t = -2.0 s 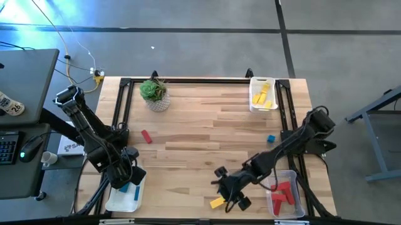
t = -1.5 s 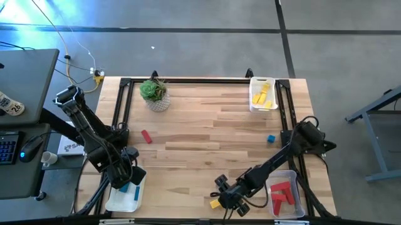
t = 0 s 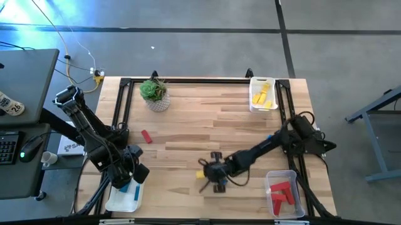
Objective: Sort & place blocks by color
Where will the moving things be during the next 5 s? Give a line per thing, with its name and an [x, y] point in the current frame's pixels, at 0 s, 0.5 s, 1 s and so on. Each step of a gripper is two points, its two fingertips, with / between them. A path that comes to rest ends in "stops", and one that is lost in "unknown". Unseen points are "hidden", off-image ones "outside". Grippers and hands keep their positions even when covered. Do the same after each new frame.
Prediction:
yellow block: [204, 174] [192, 147] hidden hidden hidden hidden hidden hidden hidden hidden hidden
robot's left gripper: [142, 168]/[146, 172] [151, 154]/[155, 159] [156, 141]/[161, 145] [157, 135]/[163, 137] [157, 134]/[163, 136] [157, 133]/[164, 133] [156, 137]/[163, 136] [145, 137]/[152, 134] [142, 137]/[149, 134] stops
robot's right gripper: [209, 178]/[208, 175] [196, 152]/[197, 148] [206, 122]/[208, 119] [232, 97]/[233, 94] [251, 92]/[253, 88] [260, 92]/[263, 89] [262, 92]/[266, 88] [261, 94]/[266, 87] stops

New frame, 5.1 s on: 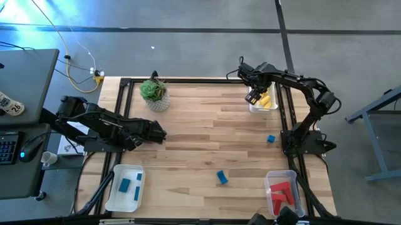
red block: [146, 136] [146, 136] [146, 136] [162, 134] [174, 136] [179, 144] [185, 152] [193, 145] [198, 145] [201, 143] [201, 141]
robot's left gripper: [142, 139]/[148, 135] [143, 139]/[149, 136] [145, 136]/[148, 136] [154, 134]/[157, 134] [179, 137]/[180, 138] [182, 150]/[182, 152] [187, 153]/[186, 154] [195, 145]/[194, 147] [200, 144]/[199, 146] [204, 141]/[203, 143] [203, 142]/[201, 144]
robot's right gripper: [258, 95]/[263, 89] [258, 95]/[263, 89] [260, 96]/[264, 91] [258, 99]/[264, 95] [244, 109]/[250, 106] [217, 123]/[220, 117] [208, 135]/[207, 127] [204, 142]/[201, 133] [205, 145]/[201, 136] [205, 145]/[201, 138] [202, 144]/[202, 142]

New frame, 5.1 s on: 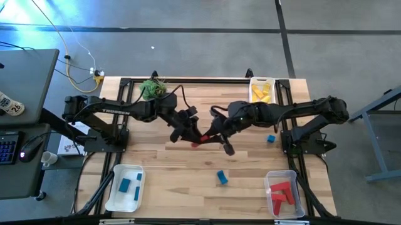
red block: [200, 141] [212, 147] [224, 155] hidden hidden [273, 186] [272, 185] [271, 184] hidden [270, 184] [270, 184]
robot's left gripper: [204, 141]/[202, 143] [205, 134]/[204, 140] [205, 134]/[204, 140] [205, 133]/[204, 140] [205, 133]/[204, 140] [205, 133]/[204, 140] [205, 133]/[204, 140] [205, 133]/[204, 139] [196, 130]/[197, 136] [187, 123]/[188, 130] [180, 122]/[181, 130]
robot's right gripper: [202, 142]/[202, 141] [209, 147]/[209, 146] [231, 164]/[231, 163] [259, 192]/[259, 191] [281, 188]/[282, 187] [286, 189]/[288, 187] [285, 185]/[290, 180] [271, 170]/[277, 167] [256, 161]/[262, 158] [249, 150]/[254, 146] [251, 139]/[256, 135]

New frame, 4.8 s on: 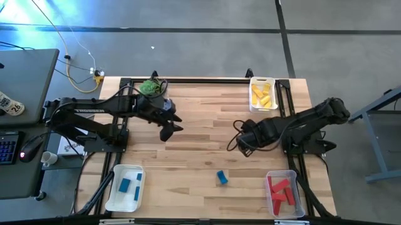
robot's right gripper: [250, 143]/[255, 138] [253, 137]/[258, 133] [258, 132]/[263, 127] [261, 125]/[266, 121] [264, 134]/[270, 132] [264, 131]/[271, 131] [266, 139]/[272, 139] [266, 143]/[271, 140] [270, 139]/[274, 135] stops

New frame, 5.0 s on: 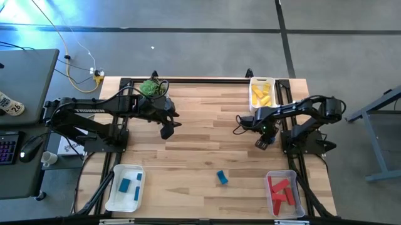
small blue block: [271, 139] [249, 134] [226, 130] [205, 126] [199, 131] [193, 133] [191, 128] [191, 128] [190, 130] [178, 138] [157, 153]
robot's left gripper: [179, 116]/[181, 124] [179, 116]/[181, 124] [180, 116]/[182, 124] [189, 117]/[189, 127] [191, 122]/[190, 132] [191, 124]/[190, 134] [191, 125]/[190, 136] [192, 123]/[191, 132] [192, 126]/[191, 131] [182, 134]/[181, 139] [162, 144]/[162, 150]
robot's right gripper: [270, 142]/[272, 137] [265, 144]/[267, 141] [228, 131]/[230, 128] [206, 128]/[208, 125] [197, 132]/[199, 130] [191, 132]/[193, 131] [190, 128]/[192, 126] [190, 126]/[192, 125] [189, 127]/[192, 125] [189, 132]/[194, 127] [192, 137]/[197, 131]

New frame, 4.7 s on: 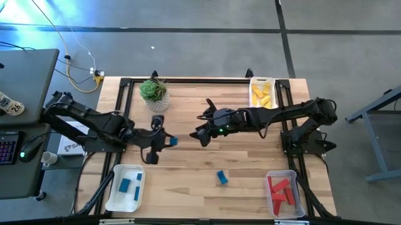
small blue block: [173, 141] [146, 161] hidden hidden hidden hidden hidden hidden hidden [124, 174] [124, 174]
robot's left gripper: [176, 137]/[176, 142] [150, 153]/[150, 158] [124, 174]/[125, 178] [118, 179]/[119, 184] [114, 181]/[115, 187] [114, 180]/[116, 188] [119, 179]/[122, 189] [129, 186]/[132, 196] [139, 185]/[143, 194] [155, 174]/[158, 183] [176, 161]/[179, 169]
robot's right gripper: [190, 134]/[195, 129] [195, 139]/[201, 133] [203, 144]/[209, 138] [211, 152]/[217, 146] [217, 162]/[224, 156] [218, 163]/[224, 157] [211, 165]/[216, 158] [211, 169]/[216, 161] [217, 174]/[223, 167] stops

